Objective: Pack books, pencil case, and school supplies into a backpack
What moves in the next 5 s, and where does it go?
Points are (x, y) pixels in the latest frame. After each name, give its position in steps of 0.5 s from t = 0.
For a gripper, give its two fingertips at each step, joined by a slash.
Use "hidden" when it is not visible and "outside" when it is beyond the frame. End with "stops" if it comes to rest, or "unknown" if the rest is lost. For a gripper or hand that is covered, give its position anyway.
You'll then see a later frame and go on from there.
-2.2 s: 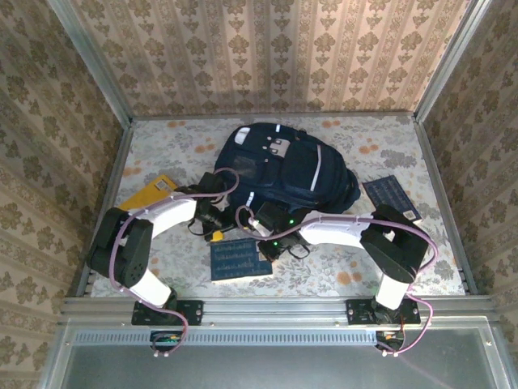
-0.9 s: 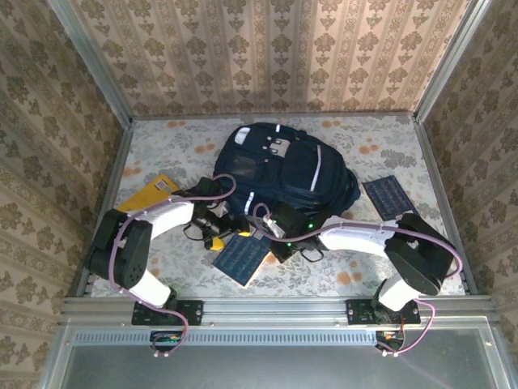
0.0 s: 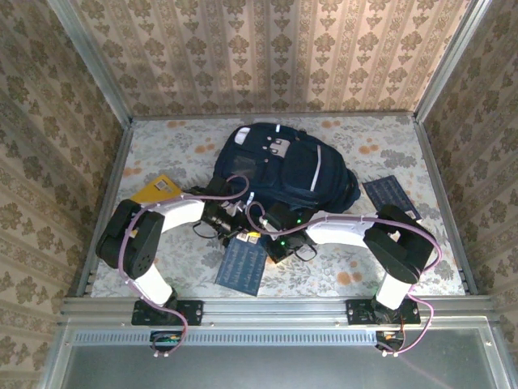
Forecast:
teal-blue book: (242, 264) (253, 262) (260, 226) (267, 190) (274, 155) (279, 153) (338, 164) (366, 186) (376, 182) (376, 183) (370, 183)
left gripper: (236, 246)/(260, 236) (246, 241)/(258, 235) (248, 207)/(258, 201) (250, 174)/(258, 167) (253, 140)/(258, 133) (256, 139)/(261, 131) (284, 131)/(288, 121) (301, 173)/(323, 165) (310, 174)/(330, 166) (310, 175)/(324, 170) (304, 166)/(311, 162)
right gripper: (272, 260)/(265, 251) (271, 259)/(265, 250) (275, 228)/(274, 230) (280, 197)/(283, 210) (284, 166)/(292, 190) (293, 158)/(297, 169) (346, 170)/(348, 178) (367, 193)/(370, 199) (376, 190)/(377, 198) (375, 190)/(377, 198) (369, 189)/(371, 196)

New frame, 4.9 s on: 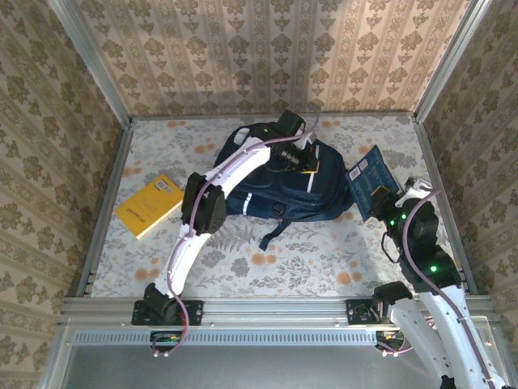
navy backpack: (282, 173) (274, 169) (274, 178) (273, 183) (272, 183) (267, 183) (260, 183) (260, 184) (261, 183) (258, 177) (255, 174)
teal-blue book: (373, 184) (355, 179) (332, 175) (317, 172) (315, 174) (312, 181) (295, 195) (288, 181) (265, 166) hidden (257, 152)
left gripper: (310, 173)/(317, 169) (280, 139)/(284, 135) (293, 155)/(297, 149) (303, 172)/(309, 165) (307, 184)/(313, 178) (292, 185)/(298, 179) (265, 172)/(271, 165) (263, 167)/(267, 161) (263, 165)/(268, 159) (261, 154)/(265, 147) (261, 152)/(265, 145)
right gripper: (372, 190)/(375, 198) (357, 184)/(359, 191) (337, 177)/(339, 184) (325, 172)/(327, 179) (324, 173)/(327, 179) (322, 179)/(325, 185) (308, 192)/(311, 198) (299, 178)/(301, 183) (274, 163)/(276, 169) (265, 153)/(267, 159) (283, 170)/(281, 182)

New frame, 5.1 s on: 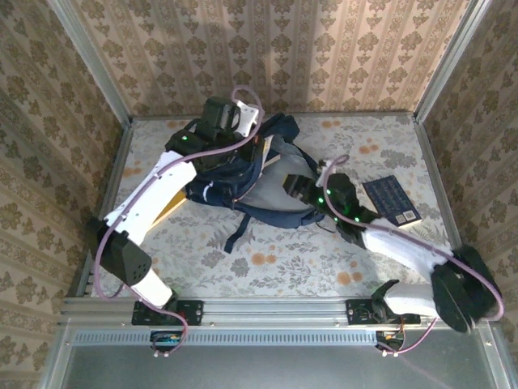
navy backpack: (254, 173) (245, 166) stops
dark navy book: (392, 202) (392, 202) (391, 202) (387, 204) (365, 211) (333, 224) (326, 229) (326, 229) (326, 230) (323, 229) (318, 229)
left gripper: (261, 152)/(265, 145) (280, 171)/(285, 163) (281, 173)/(285, 163) (277, 170)/(281, 159) (279, 171)/(283, 160) (286, 187)/(298, 180) (290, 207)/(313, 205) (293, 217)/(315, 219) (295, 225)/(314, 230) (295, 225)/(314, 231) (293, 224)/(308, 230)
right gripper: (287, 175)/(284, 188) (347, 187)/(342, 198) (374, 189)/(372, 202) (382, 190)/(383, 204) (359, 198)/(365, 213) (329, 215)/(338, 230) (322, 220)/(331, 234) (330, 218)/(339, 231) (333, 216)/(342, 229) (330, 214)/(340, 227) (328, 214)/(342, 231)

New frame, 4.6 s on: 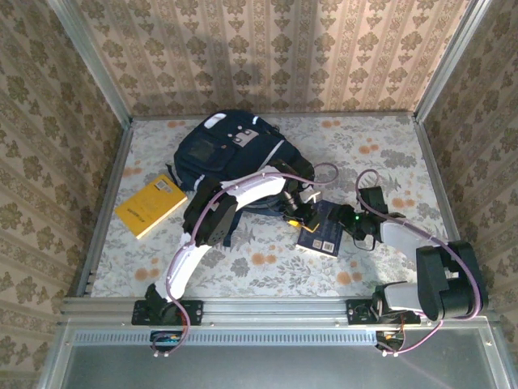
dark navy book: (322, 229) (317, 229) (323, 223) (321, 206) (317, 186) (313, 171) (308, 169) (309, 167) (308, 169) (306, 145) (304, 126)
left gripper: (295, 224)/(314, 231) (292, 224)/(307, 230) (300, 224)/(309, 224) (299, 211)/(307, 207) (295, 194)/(304, 186) (291, 177)/(300, 167) (289, 160)/(295, 154) (291, 159)/(296, 153) (291, 158)/(296, 152) (287, 139)/(291, 133) (283, 125)/(287, 118)
right gripper: (329, 214)/(340, 227) (328, 214)/(342, 232) (327, 215)/(340, 230) (324, 203)/(335, 216) (321, 188)/(330, 199) (318, 176)/(325, 185) (315, 175)/(321, 182) (316, 173)/(322, 182) (315, 175)/(321, 183) (318, 172)/(321, 182) (317, 155)/(319, 165)

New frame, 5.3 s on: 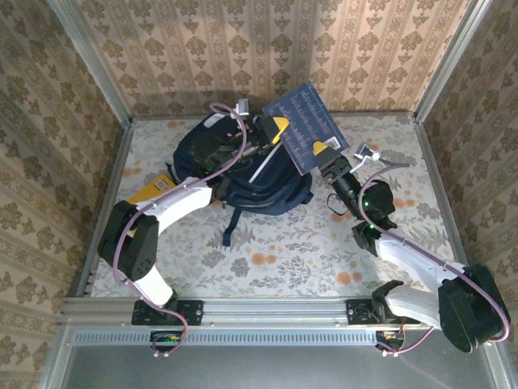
navy backpack: (243, 164) (243, 164) (243, 164) (243, 164) (243, 164) (243, 164) (244, 167) (261, 175) (265, 176) (269, 177) (273, 177)
dark navy book: (306, 127) (311, 137) (333, 166) (330, 183) (330, 190) (328, 190) (342, 189) (321, 190) (304, 188) hidden hidden
left gripper: (285, 127)/(289, 122) (286, 140)/(291, 129) (278, 144)/(282, 132) (253, 165)/(274, 162) (261, 165)/(281, 162) (270, 169)/(279, 165) (273, 159)/(277, 155) (261, 133)/(265, 128) (268, 134)/(271, 129) (272, 134)/(276, 129) (277, 134)/(281, 130)
right gripper: (315, 143)/(316, 152) (318, 146)/(319, 153) (336, 173)/(337, 180) (334, 188)/(334, 195) (335, 193)/(335, 199) (333, 191)/(333, 198) (344, 191)/(344, 198) (329, 192)/(330, 199) (310, 188)/(312, 194) (299, 177)/(301, 184) (288, 167)/(290, 173)

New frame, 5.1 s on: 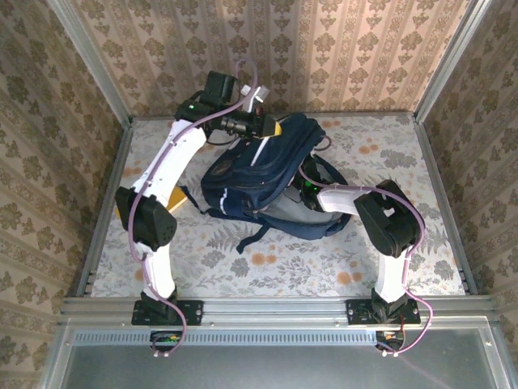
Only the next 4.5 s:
navy backpack: (274, 177) (273, 177) (274, 177) (274, 179) (274, 182) (274, 182) (274, 182) (276, 181) (297, 169) (303, 159)
yellow book: (151, 206) (151, 206) (151, 206) (151, 206) (151, 206) (152, 206) (164, 211) (193, 228) (227, 230) (236, 232)
left gripper: (278, 134)/(282, 130) (276, 133)/(279, 129) (284, 138)/(287, 134) (251, 139)/(254, 131) (209, 152)/(215, 139) (173, 186)/(189, 171) (163, 214)/(185, 196) (189, 231)/(213, 212) (222, 233)/(246, 218) (234, 236)/(255, 224)
right gripper: (286, 165)/(287, 171) (310, 164)/(307, 172) (344, 171)/(337, 181) (348, 176)/(341, 189) (333, 180)/(328, 196) (307, 190)/(305, 205) (287, 195)/(287, 210) (266, 201)/(266, 216) (249, 216)/(255, 231) (258, 186)/(260, 199)

